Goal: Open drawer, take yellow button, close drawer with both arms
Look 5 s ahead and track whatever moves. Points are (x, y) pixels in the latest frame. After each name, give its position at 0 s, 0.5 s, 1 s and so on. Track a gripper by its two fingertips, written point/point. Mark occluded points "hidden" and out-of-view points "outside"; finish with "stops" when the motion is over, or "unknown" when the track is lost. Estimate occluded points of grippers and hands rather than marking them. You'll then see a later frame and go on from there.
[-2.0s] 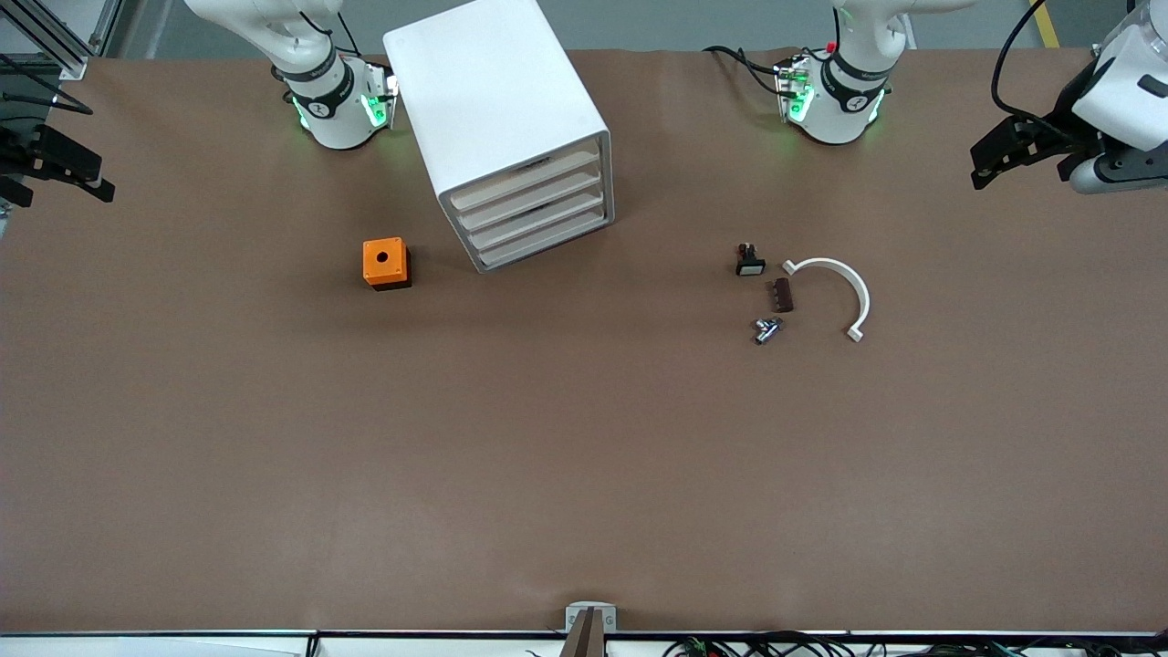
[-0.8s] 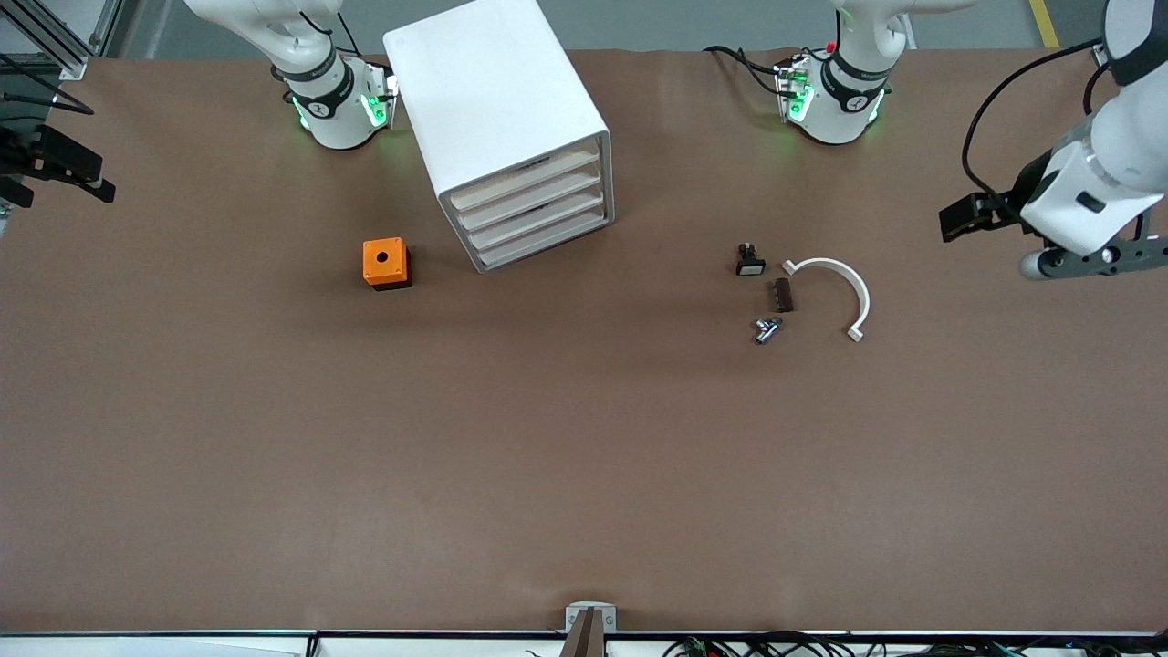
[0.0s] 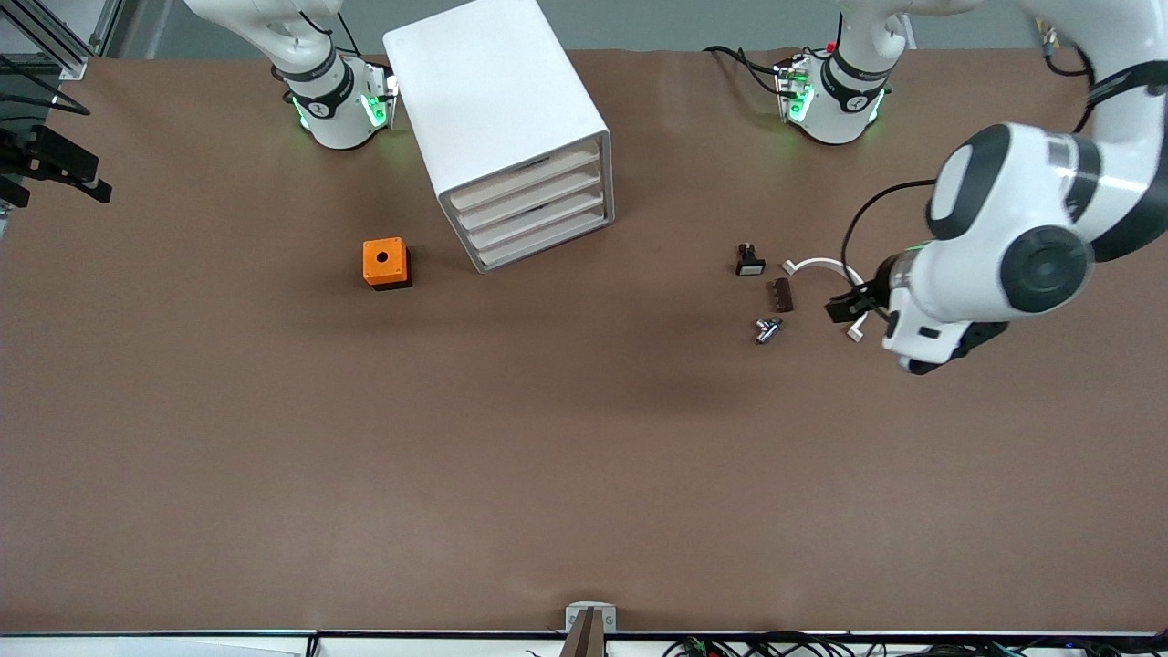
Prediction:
white drawer: (507, 124) (507, 124) (507, 124) (507, 124) (507, 124) (507, 124) (512, 135) (517, 147) (540, 196) (547, 216) (549, 221)
yellow push button with dark body: hidden hidden hidden hidden hidden hidden hidden (540, 175) (564, 223) (571, 243) (573, 248)
robot's left gripper: (840, 299)/(894, 268) (730, 301)/(763, 255) (657, 272)/(667, 222) (607, 236)/(604, 194) (578, 205)/(572, 175) (563, 183)/(558, 158) (557, 173)/(552, 155) (563, 176)/(561, 170) (599, 243)/(598, 237) (609, 260)/(608, 254) (637, 299)/(632, 266)
robot's right gripper: (30, 200)/(106, 196) (29, 200)/(106, 196) (30, 200)/(106, 196) (29, 200)/(106, 196) (28, 200)/(105, 195) (72, 253)/(141, 251) (52, 306)/(118, 308) (97, 290)/(152, 315) (198, 269)/(242, 309) (351, 239)/(382, 288) (474, 218)/(506, 262)

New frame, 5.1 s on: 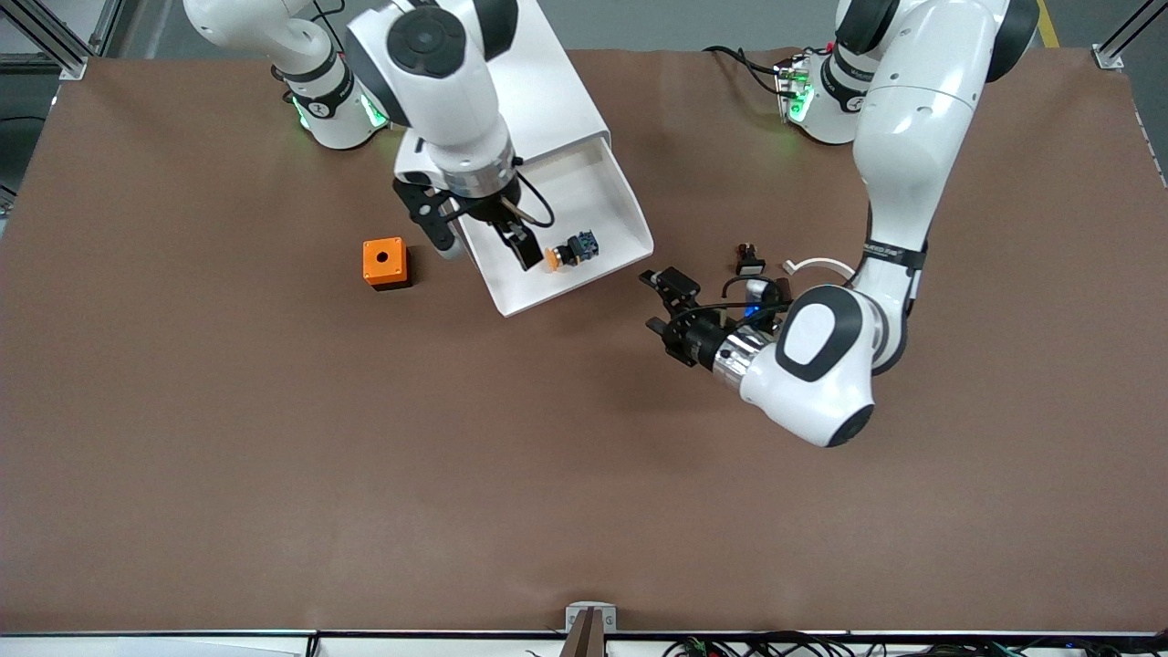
white drawer: (549, 221) (549, 221) (549, 221) (549, 221) (549, 221) (547, 216) (537, 194) (528, 173) (518, 151) (509, 129) (508, 127)
yellow push button with dark body: (573, 248) (573, 248) (573, 248) (573, 248) (549, 256) (450, 291) (351, 334) (252, 378) (174, 414) (188, 422) (189, 423)
robot's left gripper: (650, 316)/(643, 275) (705, 363)/(707, 305) (760, 372)/(781, 315) (739, 377)/(773, 328) (672, 367)/(718, 333) (633, 346)/(684, 323) (584, 309)/(635, 289) (547, 271)/(596, 250) (521, 224)/(569, 202) (517, 206)/(563, 183) (602, 274)/(648, 242)
robot's right gripper: (495, 223)/(529, 265) (540, 240)/(573, 280) (554, 233)/(586, 269) (564, 237)/(585, 261) (559, 239)/(574, 255) (433, 285)/(453, 300) (261, 358)/(283, 368) (167, 395)/(189, 398) (173, 413)/(194, 413) (181, 419)/(201, 418) (180, 421)/(202, 420)

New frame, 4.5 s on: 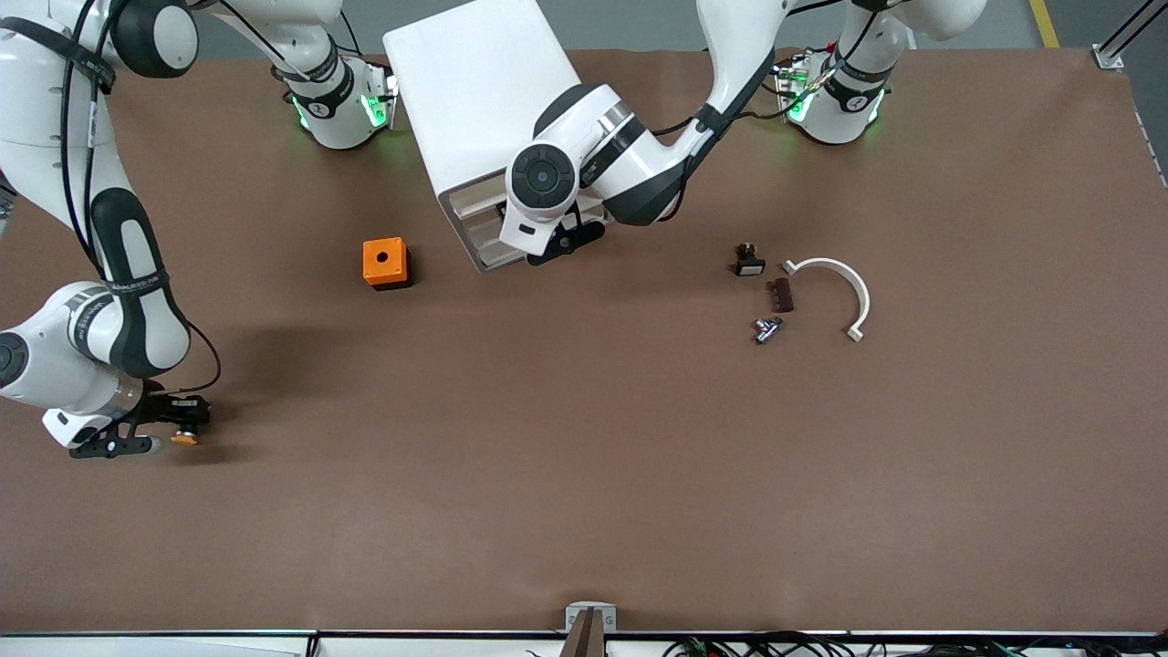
robot's left gripper: (517, 206)/(563, 183) (596, 271)/(643, 239) (766, 344)/(809, 298) (927, 350)/(976, 307) (1038, 285)/(1103, 254) (998, 190)/(1070, 170) (971, 170)/(1047, 158) (972, 178)/(1048, 166) (983, 181)/(1061, 170) (993, 177)/(1071, 166) (991, 177)/(1070, 166)
robot's right gripper: (181, 419)/(201, 418) (180, 421)/(202, 420) (154, 426)/(202, 423) (116, 384)/(165, 384) (82, 330)/(137, 335) (57, 271)/(114, 278) (17, 251)/(86, 256) outside/(61, 250) (3, 247)/(77, 251) (22, 241)/(93, 244) (29, 240)/(101, 241)

